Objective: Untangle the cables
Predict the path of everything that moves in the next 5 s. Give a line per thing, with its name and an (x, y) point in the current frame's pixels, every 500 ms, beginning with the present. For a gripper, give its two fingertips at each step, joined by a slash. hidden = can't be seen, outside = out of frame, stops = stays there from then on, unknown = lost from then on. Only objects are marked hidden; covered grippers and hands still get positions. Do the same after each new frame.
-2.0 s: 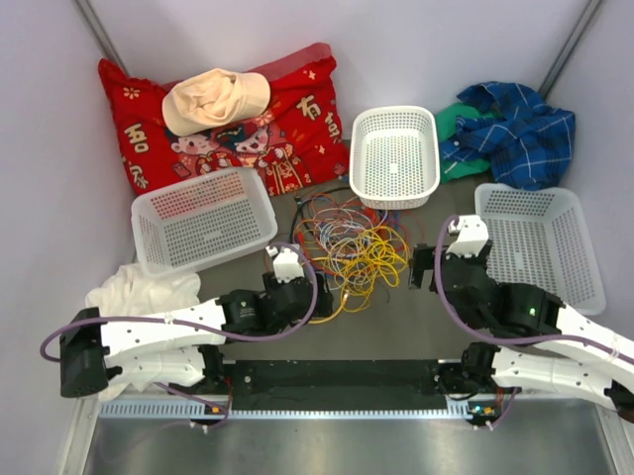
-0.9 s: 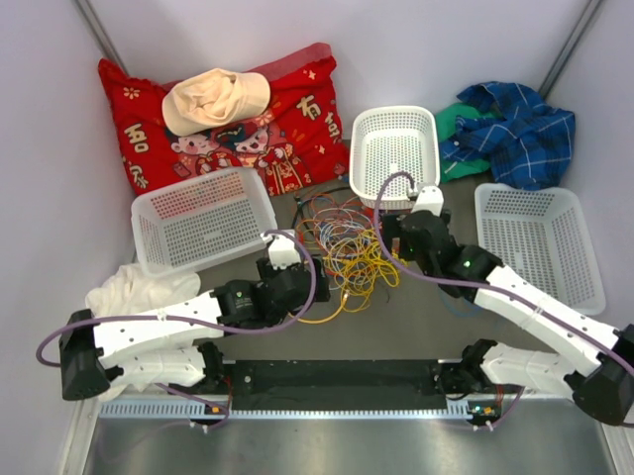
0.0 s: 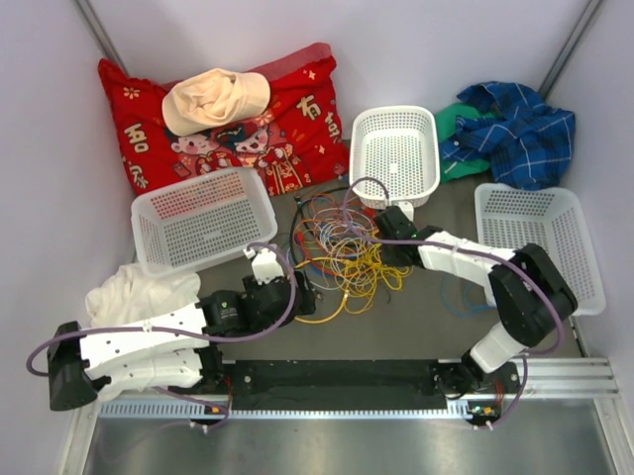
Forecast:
short thin yellow cable: (374, 263) (379, 213) (357, 211) (347, 212) (347, 229) (334, 188) (339, 183) (347, 179) (363, 210) (432, 196) (427, 172)
thin yellow-orange cable: (367, 271) (374, 274) (366, 298) (363, 308) (362, 311) stops
thin yellow cable: (362, 269) (369, 269) (364, 280) (362, 284) (360, 289) (356, 292) stops
robot's left gripper: (279, 299)/(312, 294) (279, 276)/(313, 274) (303, 235)/(334, 245) (341, 251)/(366, 275) (345, 245)/(345, 245) (312, 185)/(312, 185) (330, 192)/(330, 192) (340, 182)/(340, 182) (305, 189)/(338, 185) (271, 245)/(303, 235) (274, 267)/(303, 257)
robot's right gripper: (392, 259)/(392, 259) (387, 199)/(387, 199) (374, 213)/(374, 213) (362, 217)/(362, 217) (355, 220)/(375, 216) (378, 230)/(409, 222) (360, 236)/(383, 227) (336, 232)/(353, 224) (356, 217)/(356, 217) (425, 158)/(425, 158) (414, 137)/(414, 137)

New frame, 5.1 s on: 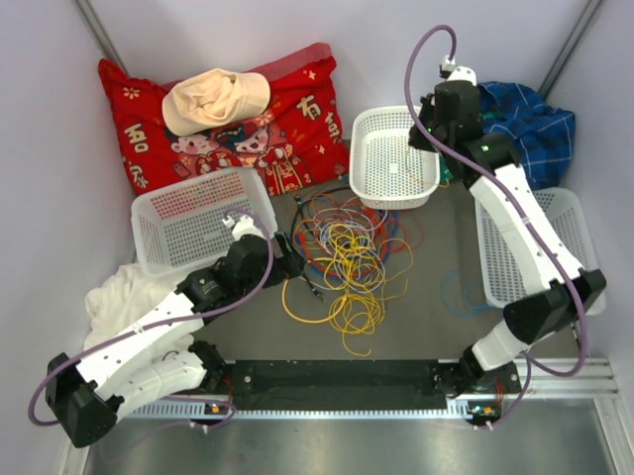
short thin yellow cable: (424, 168) (399, 156) (387, 151) stops
thin yellow-orange cable: (358, 312) (358, 312) (358, 312) (358, 312) (356, 292) (353, 257) (353, 255) (351, 254) (342, 240) (324, 215) (335, 219)
robot's left gripper: (275, 270)/(304, 260) (275, 278)/(304, 269) (277, 280)/(306, 271) (284, 287)/(312, 278) (280, 280)/(307, 270) (289, 236)/(315, 233) (347, 242)/(362, 254) (362, 251)/(366, 254) (331, 191)/(331, 191) (329, 183)/(329, 183) (345, 193)/(345, 193)
robot's right gripper: (413, 131)/(413, 131) (396, 124)/(396, 124) (376, 155)/(407, 163) (358, 263)/(389, 260) (368, 260)/(368, 260) (375, 212)/(375, 212) (375, 215)/(375, 215) (372, 219)/(372, 219) (380, 225)/(405, 217) (369, 243)/(388, 234) (352, 226)/(367, 217)

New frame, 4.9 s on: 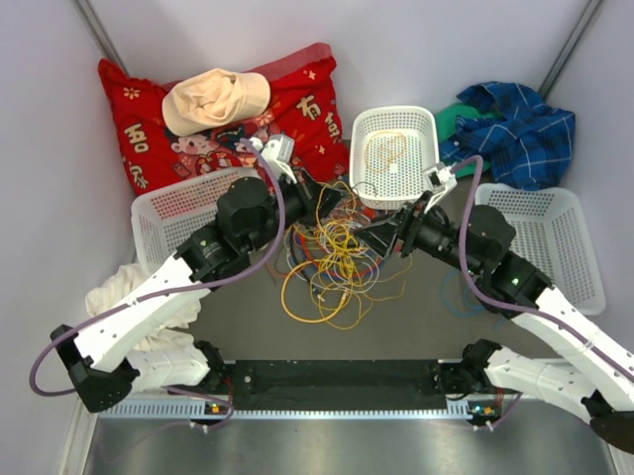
thin yellow-orange cable: (335, 219) (339, 221) (347, 215) (363, 204) (382, 169) (398, 137) (451, 119) (470, 114) (449, 129) (458, 131) (466, 138)
robot's left gripper: (343, 192)/(343, 192) (350, 195)/(350, 195) (316, 212)/(323, 211) (280, 250)/(311, 246) (296, 251)/(321, 254) (302, 257)/(326, 262) (310, 262)/(333, 267) (324, 271)/(346, 279) (361, 265)/(383, 280) (352, 237)/(356, 238) (319, 234)/(319, 234)
robot's right gripper: (354, 229)/(371, 220) (339, 212)/(349, 207) (368, 201)/(368, 201) (391, 185)/(391, 185) (401, 150)/(401, 150) (434, 100)/(434, 100) (487, 70)/(487, 70) (508, 62)/(508, 62) (483, 80)/(483, 80) (497, 90)/(497, 90) (509, 99)/(509, 99)

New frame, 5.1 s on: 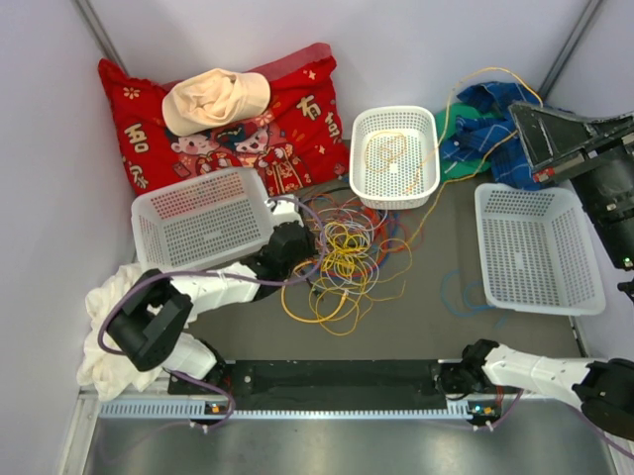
thin yellow-orange cable: (469, 141) (434, 150) (397, 161) (383, 174) (379, 178) (350, 188) (348, 189) (351, 189) (369, 166) (383, 126) (388, 134)
robot's left gripper: (313, 234)/(313, 234) (292, 210)/(320, 204) (339, 207)/(364, 228) (375, 206)/(397, 234) (405, 238)/(405, 238) (395, 237)/(395, 237) (394, 240)/(394, 240) (396, 238)/(396, 238) (370, 229)/(389, 240) (280, 266)/(303, 260) (272, 280)/(295, 271)
robot's right gripper: (513, 101)/(513, 101) (484, 118)/(484, 118) (423, 134)/(423, 134) (401, 149)/(401, 149) (397, 155)/(397, 155) (379, 162)/(416, 159) (396, 208)/(413, 200) (368, 218)/(375, 215) (378, 187)/(378, 187) (419, 82)/(419, 82) (422, 64)/(422, 64)

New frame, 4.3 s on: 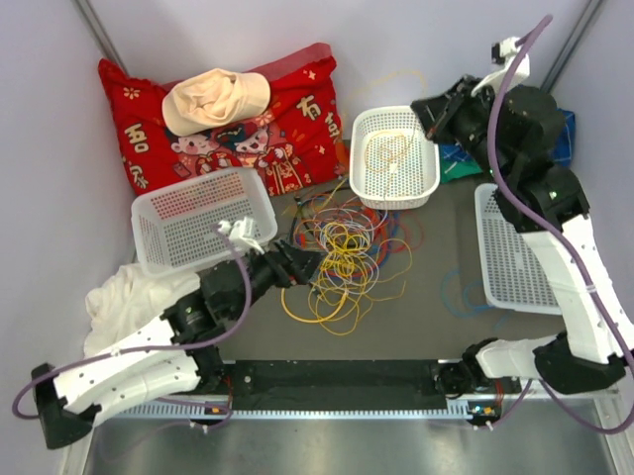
thin yellow-orange cable: (381, 124) (386, 132) (391, 139) (391, 158) stops
thin yellow cable: (341, 293) (341, 293) (341, 293) (341, 293) (341, 293) (341, 293) (333, 270) (345, 256) (350, 252) (349, 250) (339, 211)
robot's left gripper: (301, 253)/(324, 251) (270, 277)/(293, 268) (278, 292)/(301, 283) (283, 297)/(307, 289) (275, 282)/(300, 273) (271, 282)/(297, 273) (259, 263)/(287, 257) (286, 242)/(311, 245) (352, 240)/(370, 264) (377, 266)/(377, 266) (362, 192)/(362, 192)
robot's right gripper: (414, 104)/(414, 104) (424, 62)/(424, 62) (415, 86)/(415, 86) (394, 135)/(422, 145) (353, 235)/(380, 232) (354, 278)/(372, 274) (349, 250)/(349, 250) (376, 223)/(376, 223) (372, 229)/(372, 229) (369, 233)/(369, 233) (397, 231)/(428, 218)

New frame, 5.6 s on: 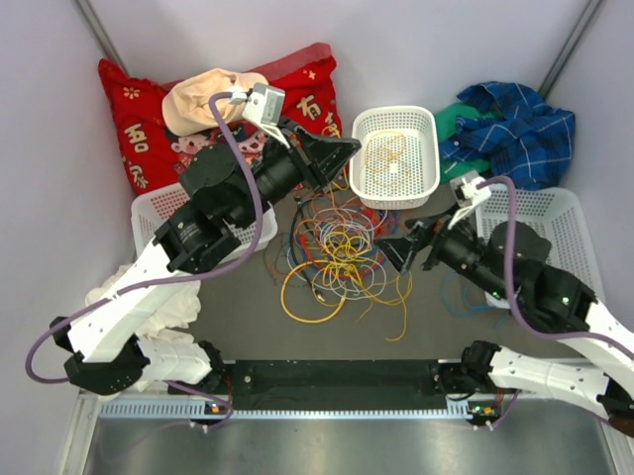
thin yellow cable: (337, 183) (339, 183) (330, 173) (392, 129) (383, 134) (392, 116) (382, 153) (377, 167) stops
robot's left gripper: (357, 141)/(357, 141) (360, 140)/(360, 140) (334, 153)/(336, 153) (271, 219)/(305, 214) (271, 266)/(300, 258) (274, 298)/(301, 288) (279, 299)/(307, 290) (279, 293)/(307, 284) (279, 290)/(307, 281) (274, 287)/(301, 277) (266, 243)/(296, 238)
robot's right gripper: (374, 238)/(403, 222) (328, 238)/(357, 221) (352, 208)/(352, 208) (426, 104)/(426, 104) (412, 99)/(412, 99) (406, 68)/(406, 68) (395, 119)/(409, 123) (368, 187)/(401, 190) (364, 279)/(393, 276) (357, 241)/(357, 241) (393, 166)/(393, 166)

